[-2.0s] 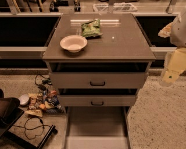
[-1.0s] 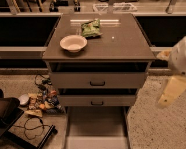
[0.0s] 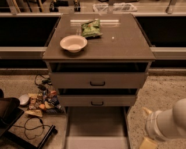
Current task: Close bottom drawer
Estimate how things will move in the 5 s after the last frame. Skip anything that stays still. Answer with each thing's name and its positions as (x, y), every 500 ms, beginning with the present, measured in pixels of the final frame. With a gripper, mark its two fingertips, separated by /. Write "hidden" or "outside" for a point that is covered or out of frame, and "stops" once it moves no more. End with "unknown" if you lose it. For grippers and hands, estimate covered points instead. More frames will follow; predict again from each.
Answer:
grey bottom drawer with black handle: (97, 132) (97, 132) (97, 132) (97, 132) (97, 132) (97, 132) (97, 132) (97, 132) (97, 131) (97, 129) (97, 127)
robot gripper with yellow fingers: (143, 109)/(138, 148) (139, 120)/(136, 148) (136, 123)/(133, 148) (130, 135)/(127, 148) outside outside outside outside outside outside (108, 148)/(109, 148)

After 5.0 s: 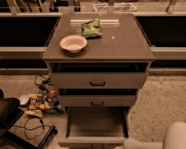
grey bottom drawer with black handle: (97, 127) (97, 125) (97, 122) (97, 120) (97, 119) (97, 117) (97, 115) (97, 115) stops
robot gripper with yellow fingers: (108, 148)/(109, 148) (103, 145)/(104, 147) (103, 141)/(104, 144) (102, 140)/(103, 143) (103, 134)/(104, 137) (104, 126)/(105, 129) (106, 118)/(106, 122) (106, 118)/(107, 121) (106, 116)/(107, 119) stops

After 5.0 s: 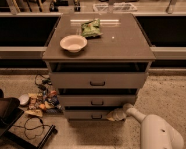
robot gripper with yellow fingers: (107, 116)/(108, 119) (107, 116)/(108, 119) (107, 116)/(108, 119) (107, 116)/(108, 119) (107, 116)/(108, 119) (107, 116)/(106, 122) (106, 116)/(107, 120) (110, 116)/(111, 119) (117, 117)/(118, 119) (121, 115)/(121, 118) (124, 113)/(125, 116)

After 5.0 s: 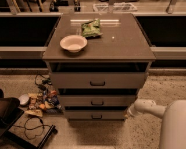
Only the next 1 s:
robot gripper with yellow fingers: (124, 113)/(125, 116) (129, 117)/(130, 120) (136, 124)/(137, 127)

